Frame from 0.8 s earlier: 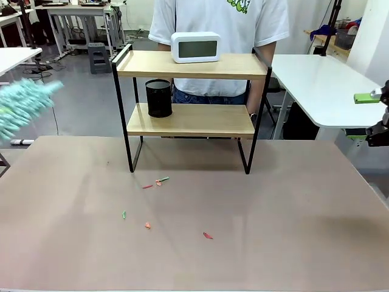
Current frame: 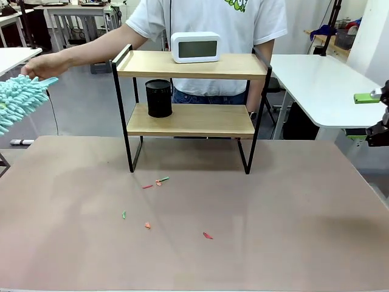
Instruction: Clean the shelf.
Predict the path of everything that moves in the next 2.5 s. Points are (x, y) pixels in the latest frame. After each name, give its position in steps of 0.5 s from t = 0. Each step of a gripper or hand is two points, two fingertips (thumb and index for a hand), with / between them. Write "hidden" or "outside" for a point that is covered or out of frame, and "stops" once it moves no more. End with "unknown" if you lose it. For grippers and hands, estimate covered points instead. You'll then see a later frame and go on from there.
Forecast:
teal microfiber duster: (19, 102) (20, 101) (20, 100) (68, 83) (115, 65) (163, 47)
hand on the left: (25, 73)/(29, 80) (44, 83)/(36, 80) (44, 82)/(36, 80) (81, 85)/(77, 85) (118, 88)/(118, 91) (155, 91)/(159, 96)
robot's left gripper: (6, 109)/(6, 114) (8, 110)/(8, 115) (6, 105)/(7, 120) (22, 91)/(25, 116) (86, 85)/(87, 118) (135, 108)/(131, 140)
robot's right gripper: (345, 133)/(353, 100) (345, 133)/(353, 100) (345, 133)/(353, 100) (344, 133)/(353, 100) (334, 137)/(343, 104) (291, 159)/(301, 123)

